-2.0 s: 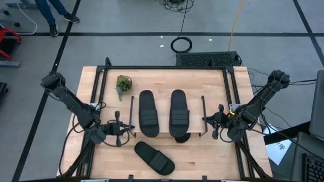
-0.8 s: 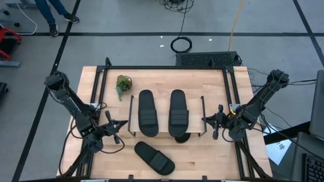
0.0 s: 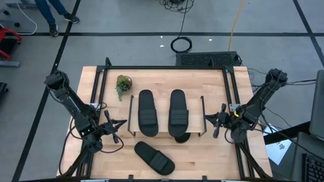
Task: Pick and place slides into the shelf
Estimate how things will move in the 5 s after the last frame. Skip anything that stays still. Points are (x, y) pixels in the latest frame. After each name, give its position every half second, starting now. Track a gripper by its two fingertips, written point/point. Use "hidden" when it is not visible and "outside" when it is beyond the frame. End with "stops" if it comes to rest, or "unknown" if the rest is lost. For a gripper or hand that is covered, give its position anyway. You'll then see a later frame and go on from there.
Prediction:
robot's left gripper: (127, 121)/(127, 121) (123, 129)/(123, 129) (124, 150)/(124, 150) (129, 143)/(129, 143) (131, 128)/(131, 128) (133, 124)/(133, 124) (133, 124)/(133, 124) (133, 126)/(133, 126) stops
robot's right gripper: (204, 116)/(204, 116) (208, 114)/(208, 114) (209, 136)/(209, 136) (206, 166)/(206, 166) (183, 169)/(183, 167) (175, 170)/(172, 162) (166, 167)/(164, 159) (166, 168)/(163, 160) (164, 163)/(162, 157) (160, 162)/(158, 155) (158, 161)/(157, 161)

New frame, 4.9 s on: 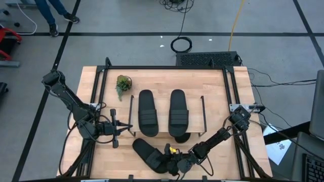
black slide sandal: (151, 156) (155, 158) (157, 155) (157, 145) (155, 137) (156, 133) stops
robot's left gripper: (133, 125)/(133, 126) (133, 126)/(133, 127) (133, 126)/(133, 127) (133, 127)/(133, 127) (133, 127)/(133, 128) (133, 128)/(133, 129) (133, 128)/(133, 129) (133, 128)/(133, 129) (130, 147)/(130, 148) (138, 160)/(138, 161) (151, 153)/(151, 153)
robot's right gripper: (158, 161)/(157, 160) (159, 161)/(159, 161) (162, 157)/(162, 157) (162, 148)/(162, 148) (159, 141)/(159, 141) (160, 137)/(160, 137) (158, 143)/(159, 141) (159, 151)/(159, 145) (163, 153)/(163, 148) (179, 146)/(179, 146) (183, 147)/(183, 147)

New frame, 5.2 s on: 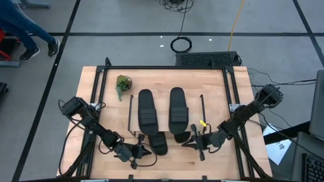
robot's left gripper: (151, 153)/(151, 153) (148, 157)/(148, 157) (149, 156)/(148, 156) (149, 152)/(149, 153) (147, 150)/(147, 150) (146, 152)/(146, 152) (146, 152)/(146, 152) (146, 154)/(146, 154) (148, 162)/(148, 162) (154, 154)/(154, 154) (154, 156)/(154, 156)
robot's right gripper: (183, 145)/(183, 145) (183, 150)/(183, 150) (192, 156)/(192, 156) (177, 151)/(177, 151) (170, 151)/(170, 151) (168, 147)/(168, 147) (166, 148)/(166, 148) (165, 151)/(165, 151) (174, 158)/(174, 158) (180, 153)/(180, 153) (181, 152)/(181, 152)

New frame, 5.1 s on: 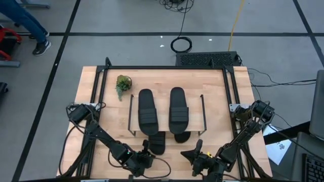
black slide sandal: (157, 133) (157, 129) (158, 125) stops
robot's left gripper: (155, 156)/(155, 156) (154, 149)/(154, 149) (156, 146)/(156, 146) (153, 163)/(153, 163) (145, 128)/(145, 128) (124, 113)/(124, 113) (117, 97)/(117, 97) (114, 99)/(114, 99) (122, 112)/(122, 112) (127, 112)/(127, 112) (124, 111)/(124, 111)
robot's right gripper: (181, 152)/(181, 152) (181, 153)/(181, 153) (181, 155)/(181, 155) (181, 163)/(181, 163) (190, 126)/(190, 126) (209, 111)/(209, 111) (211, 107)/(211, 107) (216, 101)/(216, 101) (207, 108)/(207, 108) (208, 111)/(208, 111) (207, 111)/(207, 111)

